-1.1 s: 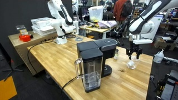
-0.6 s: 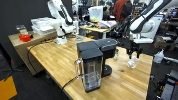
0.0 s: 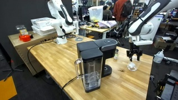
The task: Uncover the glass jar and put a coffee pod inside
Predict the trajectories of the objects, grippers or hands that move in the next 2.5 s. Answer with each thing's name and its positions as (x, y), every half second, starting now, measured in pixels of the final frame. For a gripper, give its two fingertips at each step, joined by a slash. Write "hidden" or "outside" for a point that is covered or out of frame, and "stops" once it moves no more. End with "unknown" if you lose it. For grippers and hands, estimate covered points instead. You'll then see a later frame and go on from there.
gripper: (138, 60)/(131, 61) (136, 60)/(131, 61) (133, 61)/(132, 62) (132, 60)/(132, 60) (134, 59)/(134, 59) (139, 58)/(139, 58)

